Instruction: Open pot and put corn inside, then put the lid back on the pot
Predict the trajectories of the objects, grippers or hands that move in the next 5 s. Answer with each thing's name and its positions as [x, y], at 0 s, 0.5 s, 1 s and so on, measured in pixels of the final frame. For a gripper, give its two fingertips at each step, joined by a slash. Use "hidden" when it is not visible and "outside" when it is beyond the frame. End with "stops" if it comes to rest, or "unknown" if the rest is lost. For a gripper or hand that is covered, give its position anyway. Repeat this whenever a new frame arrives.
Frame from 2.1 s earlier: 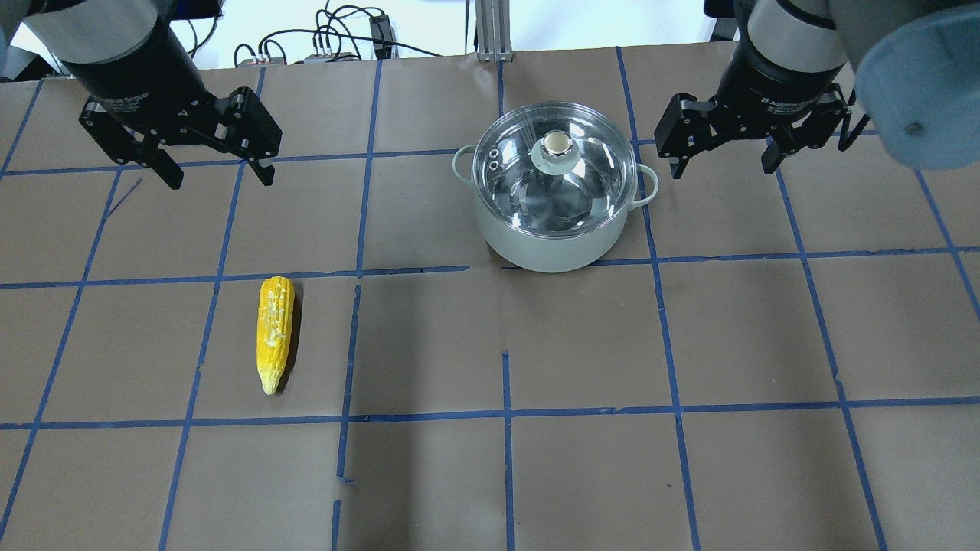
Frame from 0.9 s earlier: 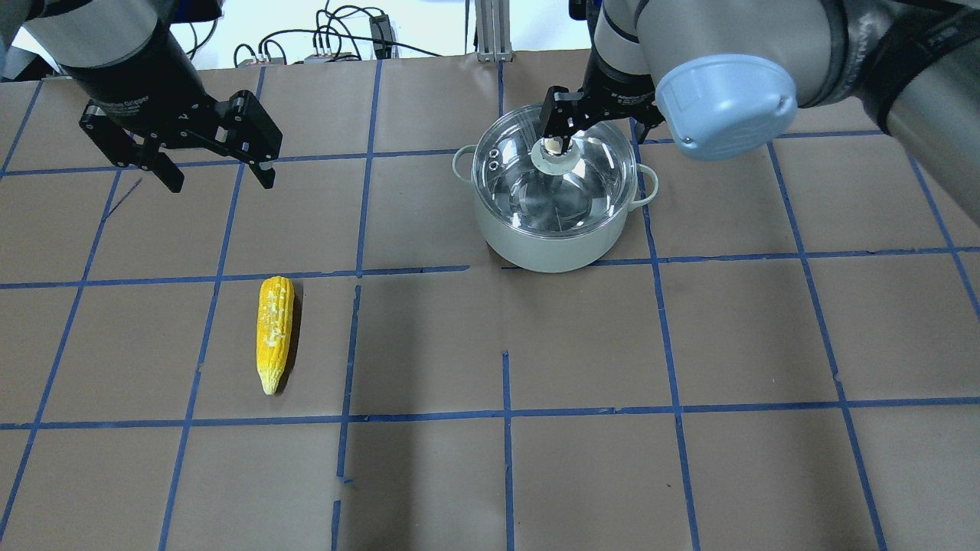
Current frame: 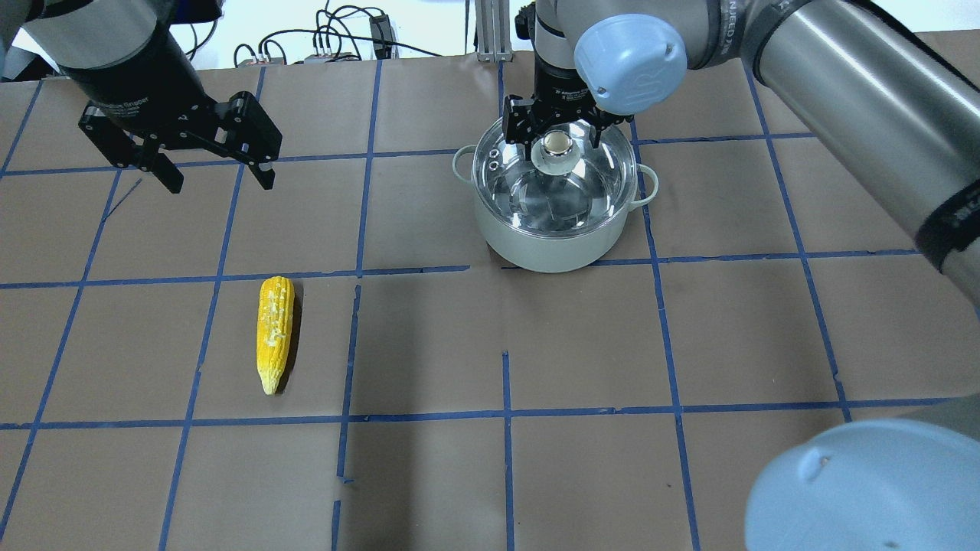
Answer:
glass pot lid: [554, 168] [554, 168] [554, 168] [554, 168] [570, 146] [634, 102] [717, 94] [753, 133] [755, 185] [753, 209] [752, 208]
yellow corn cob: [274, 332] [274, 332] [274, 332] [274, 332] [274, 332] [274, 332] [274, 332] [274, 332] [275, 330] [294, 298] [355, 233]
robot's left gripper: [183, 186]/[267, 182] [183, 187]/[267, 183] [183, 187]/[267, 183] [183, 187]/[268, 184] [182, 186]/[266, 183] [207, 222]/[281, 221] [227, 284]/[287, 280] [245, 317]/[297, 316] [254, 329]/[298, 328] [278, 305]/[301, 305] [341, 224]/[366, 223]
robot's right gripper: [529, 156]/[590, 146] [527, 159]/[586, 149] [526, 154]/[583, 144] [539, 160]/[572, 154] [547, 142]/[580, 137] [610, 83]/[647, 75] [716, 64]/[759, 56] [741, 106]/[788, 98] [740, 170]/[787, 162] [737, 196]/[783, 189] [736, 193]/[782, 186]

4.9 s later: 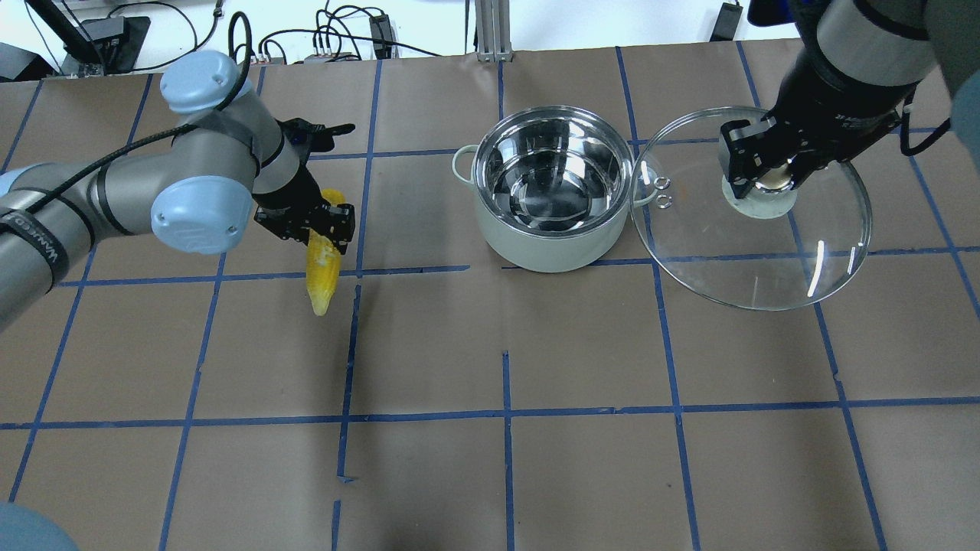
glass pot lid: [752, 208] [752, 208] [752, 208] [752, 208] [748, 206] [742, 203] [714, 193] [657, 179] [612, 174] [568, 169] [550, 165]
yellow corn cob: [325, 251] [432, 188] [506, 170] [532, 177] stops
robot's left gripper: [319, 246]/[344, 247] [420, 175]/[440, 174] [502, 149]/[518, 147] [521, 166]/[548, 164] [467, 150]/[525, 144] [322, 144]/[387, 142] [192, 197]/[274, 200] [204, 208]/[286, 209] [195, 189]/[278, 190] stops
robot's right gripper: [736, 193]/[782, 186] [735, 193]/[782, 186] [736, 193]/[782, 186] [736, 193]/[783, 186] [737, 193]/[783, 186] [729, 190]/[775, 183] [703, 177]/[746, 173] [647, 164]/[686, 162] [575, 150]/[612, 148] [541, 152]/[575, 150] [532, 148]/[565, 146]

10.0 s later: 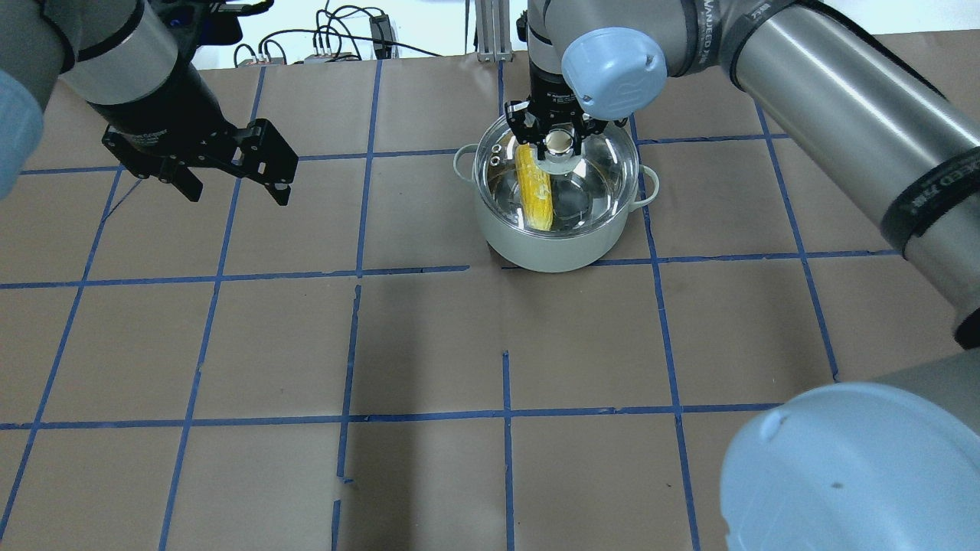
robot's left gripper: [202, 194]/[283, 197] [202, 194]/[283, 197] [201, 195]/[283, 197] [202, 194]/[283, 197] [200, 195]/[282, 198] [198, 198]/[280, 201] [190, 186]/[274, 188] [191, 180]/[274, 182] [194, 178]/[277, 180] [195, 168]/[278, 171] [197, 168]/[279, 171]
robot's right gripper: [542, 158]/[574, 154] [540, 157]/[572, 154] [537, 157]/[572, 153] [534, 128]/[596, 124] [588, 77]/[658, 76] [652, 60]/[732, 62] [673, 141]/[761, 143] [675, 159]/[763, 160] [672, 163]/[757, 162] stops

